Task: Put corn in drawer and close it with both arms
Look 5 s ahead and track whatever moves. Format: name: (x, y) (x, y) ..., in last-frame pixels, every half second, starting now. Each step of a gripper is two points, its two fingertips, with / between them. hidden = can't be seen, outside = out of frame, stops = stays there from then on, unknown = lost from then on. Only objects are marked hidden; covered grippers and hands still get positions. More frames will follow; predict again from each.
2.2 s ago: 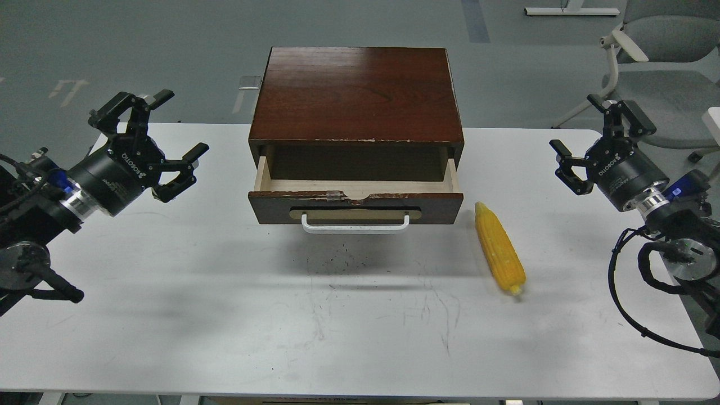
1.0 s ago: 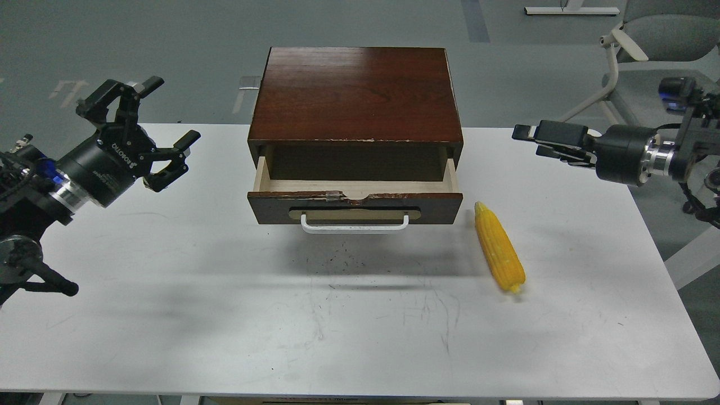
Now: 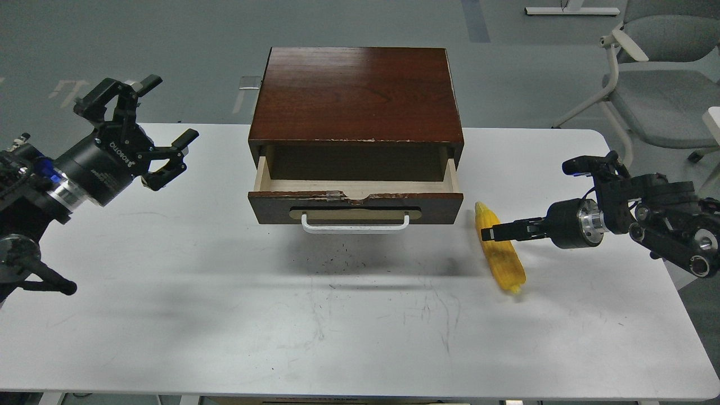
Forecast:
yellow corn cob: (499, 247) (499, 247) (498, 247) (530, 207) (490, 153) (431, 128) (380, 130) (369, 152) (368, 167) (382, 162) (393, 155)
robot's left gripper: (156, 77)/(192, 126) (155, 77)/(192, 126) (154, 77)/(191, 127) (152, 76)/(189, 126) (150, 70)/(187, 120) (148, 69)/(186, 119) (144, 66)/(182, 117) (136, 63)/(174, 114) stops
robot's right gripper: (486, 235)/(517, 233) (491, 249)/(510, 247) (501, 250)/(501, 250) (531, 209)/(532, 209) (497, 94)/(500, 93) (419, 116)/(421, 114) (396, 135)/(396, 131) (378, 167)/(378, 156) (381, 185)/(381, 152) (376, 164)/(379, 124) (430, 51)/(462, 48)

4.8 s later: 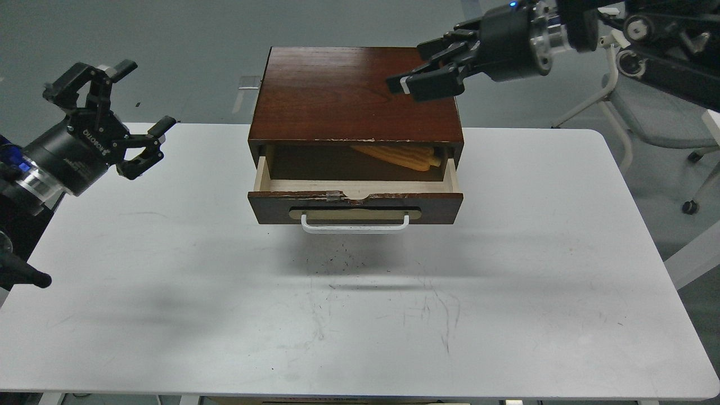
robot's left gripper: (130, 62)/(168, 113) (140, 65)/(179, 116) (142, 66)/(180, 117) (163, 36)/(197, 89) (345, 90)/(341, 111) (430, 228)/(407, 217) (407, 260)/(407, 260) (379, 253)/(379, 253) (367, 250)/(367, 250) (361, 240)/(361, 240) (353, 228)/(353, 228)
robot's right gripper: (392, 89)/(422, 58) (511, 26)/(519, 63) (570, 70)/(549, 116) (562, 104)/(538, 148) (562, 109)/(539, 152) (562, 110)/(539, 153) (565, 112)/(542, 155) (565, 115)/(542, 158) (565, 116)/(542, 159) (564, 121)/(542, 164) (564, 123)/(542, 165)

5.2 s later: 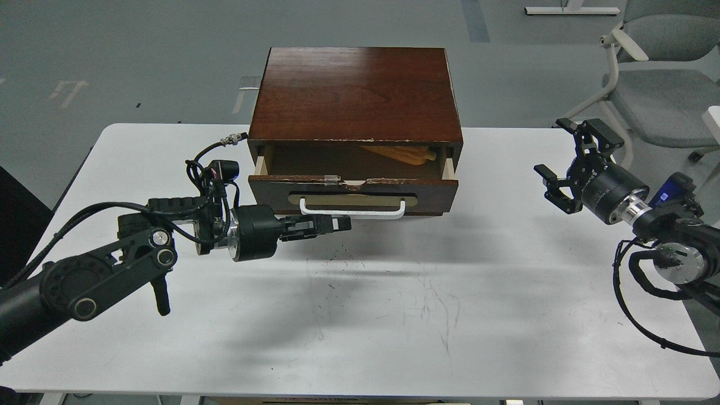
yellow corn cob: (391, 152) (381, 155) (366, 156) (360, 153) hidden hidden hidden hidden hidden hidden hidden
wooden drawer with white handle: (353, 178) (353, 174) (353, 167) (353, 163) (353, 161) (354, 159) (355, 154) stops
robot's left gripper: (351, 223)/(351, 223) (345, 217)/(345, 217) (339, 209)/(339, 209) (333, 202)/(333, 202) (335, 203)/(335, 203) (326, 199)/(326, 199) (321, 191)/(321, 191) (318, 187)/(318, 187) (318, 182)/(318, 182) (319, 184)/(319, 184) (283, 123)/(284, 158)

